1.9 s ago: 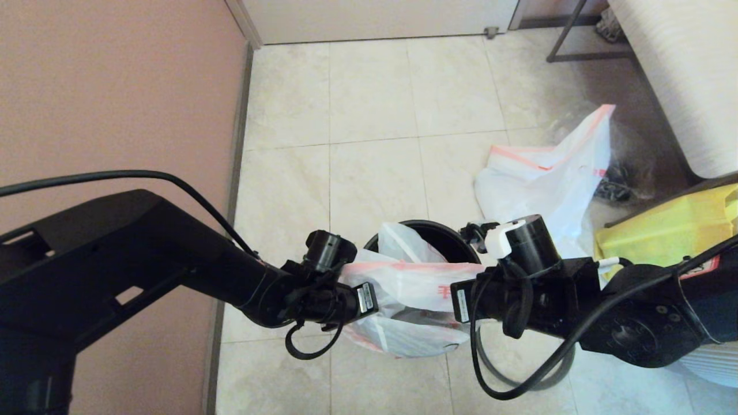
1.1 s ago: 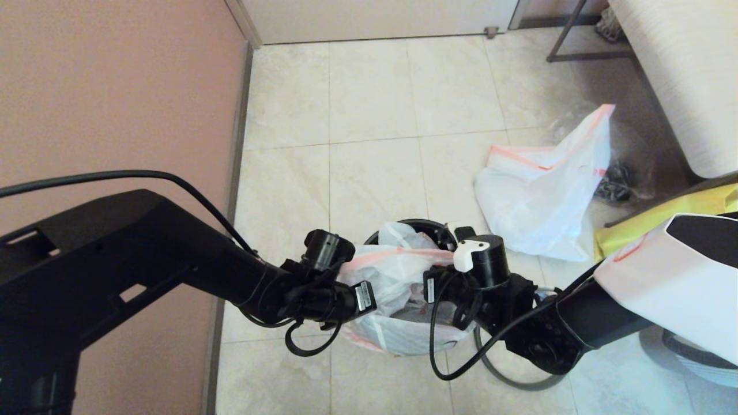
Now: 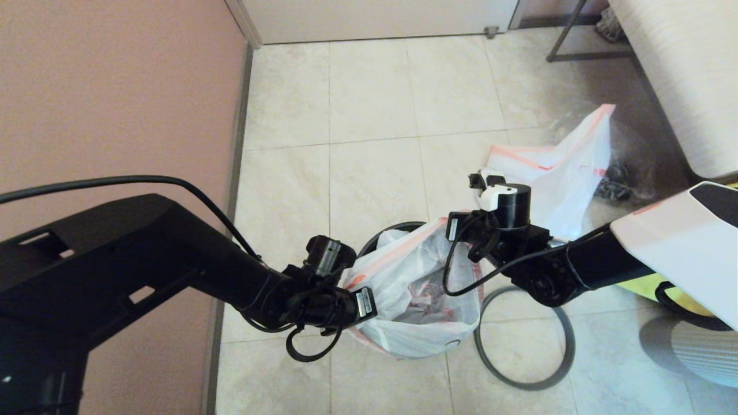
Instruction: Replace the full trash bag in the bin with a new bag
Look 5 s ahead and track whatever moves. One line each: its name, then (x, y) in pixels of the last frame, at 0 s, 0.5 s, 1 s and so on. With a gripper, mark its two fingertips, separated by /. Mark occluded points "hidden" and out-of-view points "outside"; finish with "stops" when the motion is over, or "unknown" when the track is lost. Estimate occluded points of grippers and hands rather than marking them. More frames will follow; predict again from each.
white trash bag with red drawstring: (413, 292) (414, 292) (427, 294) (430, 291) (432, 293) (436, 296) (439, 300) (433, 292) (417, 284) (413, 281) (411, 280)
round black trash bin: (413, 287) (414, 288) (427, 293) (430, 293) (432, 295) (436, 299) (439, 303) (433, 296) (418, 286) (414, 282) (413, 281)
robot's left gripper: (367, 319)/(373, 317) (367, 317)/(373, 315) (377, 322)/(383, 321) (386, 324)/(392, 323) (379, 321)/(386, 320) (384, 325)/(390, 324) (384, 326)/(391, 325) (374, 306)/(381, 305) (357, 289)/(363, 287) (359, 292)/(367, 290) (347, 290)/(378, 282)
robot's right gripper: (460, 211)/(461, 211) (455, 220)/(456, 220) (447, 212)/(448, 212) (439, 207)/(439, 207) (429, 218)/(429, 217) (415, 214)/(416, 213) (405, 213)/(406, 213) (436, 207)/(437, 207) (457, 226)/(458, 227) (486, 230)/(486, 230) (492, 247)/(493, 247)

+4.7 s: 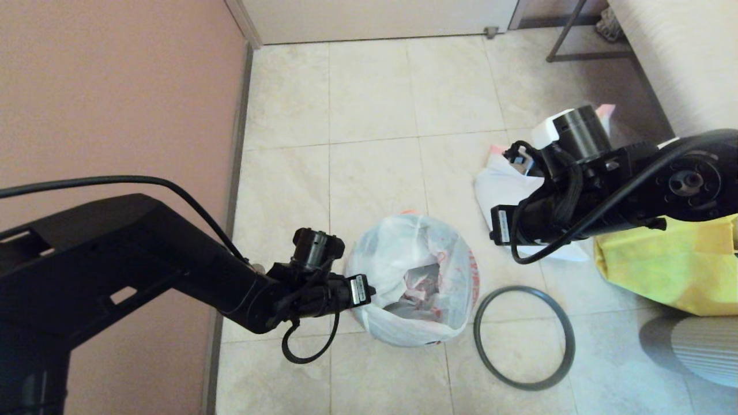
robot's left gripper: (356, 297)/(375, 292) (339, 279)/(374, 270) (319, 239)/(320, 238) (309, 230)/(310, 230) (309, 215)/(310, 215) (302, 190)/(303, 189) (301, 188)/(301, 187) (305, 191)/(306, 190) (314, 199)/(315, 199) (319, 207)/(320, 207) (322, 213)/(323, 212)
robot's right gripper: (492, 235)/(493, 235) (488, 252)/(489, 252) (441, 268)/(442, 268) (421, 270)/(421, 269) (419, 270)/(420, 270) (422, 284)/(423, 284) (411, 284)/(412, 284) (456, 280)/(457, 279) (612, 294)/(613, 294) (572, 309)/(573, 309) (558, 309)/(559, 309)

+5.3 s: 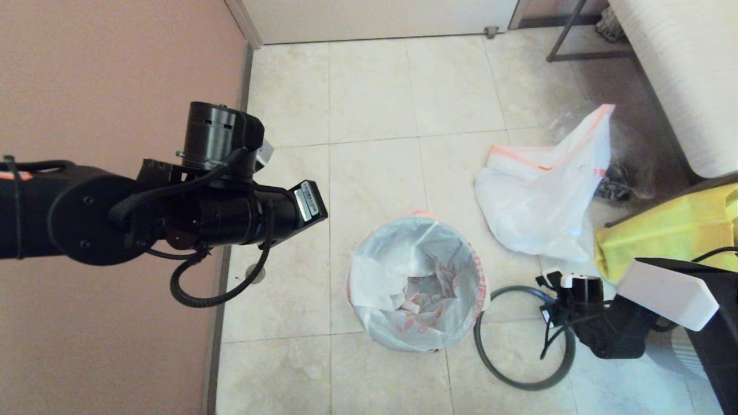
gray bin rim ring: (525, 338) (524, 337) (512, 326) (523, 314) (534, 302) (544, 290) (544, 290) (544, 290) (545, 292) stops
robot's left gripper: (324, 216)/(325, 216) (327, 222)/(328, 222) (328, 223)/(329, 223) (324, 214)/(325, 213) (336, 208)/(337, 207) (330, 196)/(332, 196) (331, 210)/(332, 209) (315, 209)/(316, 208) stops
robot's right gripper: (550, 306)/(567, 301) (548, 305)/(566, 299) (557, 308)/(558, 308) (581, 305)/(582, 305) (634, 265)/(635, 265) (680, 250)/(681, 250) (603, 268)/(604, 268) (582, 273)/(596, 269) (578, 278)/(608, 270) (575, 286)/(591, 283) (588, 296)/(589, 296)

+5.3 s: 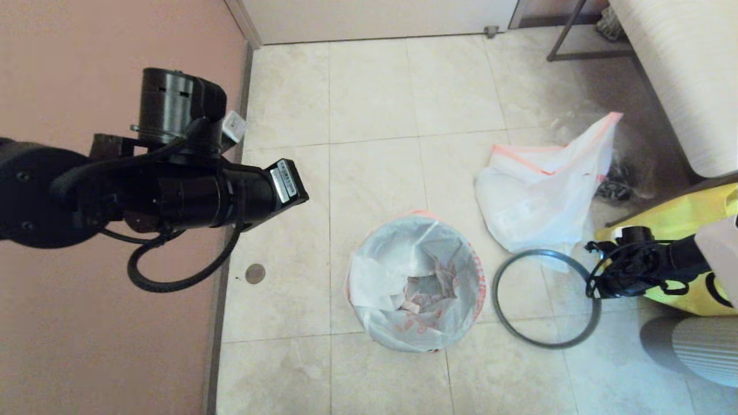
gray bin rim ring: (547, 299) (587, 280) (627, 261) (561, 247) (462, 257) (424, 275) (419, 280) stops
robot's left gripper: (305, 198)/(306, 197) (298, 189)/(299, 189) (288, 174)/(289, 174) (286, 178)/(287, 178) (299, 192)/(300, 192) (308, 200)/(309, 200) (307, 195)/(308, 195) (305, 191)/(306, 191) (307, 194)/(308, 194) (302, 193)/(303, 193) (333, 256)/(334, 256)
robot's right gripper: (598, 292)/(599, 292) (646, 277)/(648, 276) (736, 246)/outside (659, 224)/(661, 223) (522, 245)/(523, 245) (487, 261)/(489, 261) (483, 261)/(484, 261) (477, 260)/(479, 260) (469, 259)/(476, 257) (461, 260)/(494, 247) (467, 264)/(487, 260)

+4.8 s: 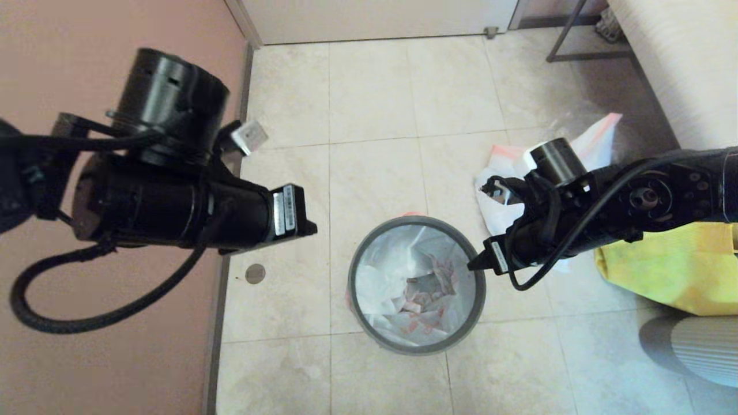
robot's left gripper: (312, 229)/(313, 228) (360, 270)/(361, 270) (363, 295)/(364, 295) (361, 309)/(362, 309) (360, 301)/(361, 301) (358, 255)/(359, 255) (131, 164)/(133, 164) outside outside outside outside
robot's right gripper: (470, 265)/(503, 256) (467, 271)/(468, 271) (460, 278)/(461, 278) (458, 280)/(458, 280) (456, 278)/(456, 278) (498, 234)/(498, 234) (686, 239)/(687, 239) outside outside outside outside

